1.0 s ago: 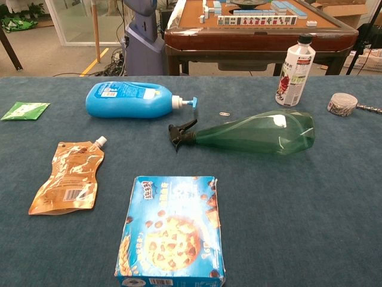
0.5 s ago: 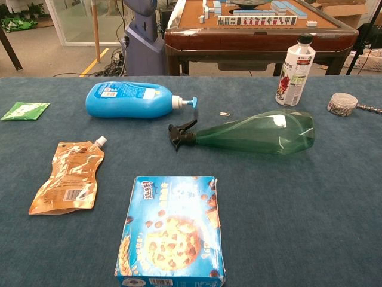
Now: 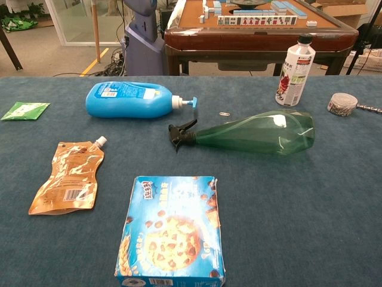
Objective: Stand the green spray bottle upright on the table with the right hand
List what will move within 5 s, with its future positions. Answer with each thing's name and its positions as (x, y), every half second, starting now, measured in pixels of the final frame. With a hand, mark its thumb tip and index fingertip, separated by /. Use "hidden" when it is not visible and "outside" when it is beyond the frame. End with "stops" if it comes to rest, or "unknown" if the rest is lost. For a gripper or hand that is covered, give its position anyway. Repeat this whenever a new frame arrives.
green spray bottle: (249, 134) (249, 134) (249, 134) (257, 138) (267, 143) (301, 140) (300, 139) (300, 139) (299, 138) (281, 132) (256, 115)
right robot hand: outside (301, 132)/(267, 75) (256, 138)/(232, 94) (263, 154)/(236, 114) (276, 156)/(242, 119) (321, 149)/(272, 112) (294, 150)/(246, 108) (282, 157)/(248, 131) (281, 158)/(255, 137) (263, 149)/(243, 125) (240, 122)/(226, 89)

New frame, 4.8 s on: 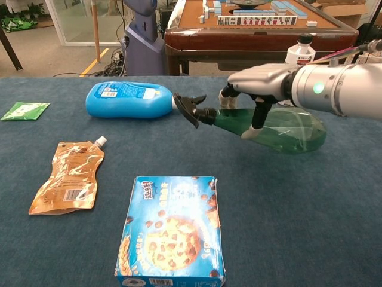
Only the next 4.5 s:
green spray bottle: (259, 126) (251, 99) (243, 90) (243, 86) (251, 91) (244, 93) stops
right robot hand: (243, 137)/(224, 109) (235, 100)/(230, 59) (243, 85)/(235, 55) (252, 76)/(242, 54) (258, 80)/(244, 63) (261, 88)/(239, 58) (264, 98)/(239, 59) (273, 104)/(248, 55) (319, 104)/(292, 44) (371, 105)/(335, 35)

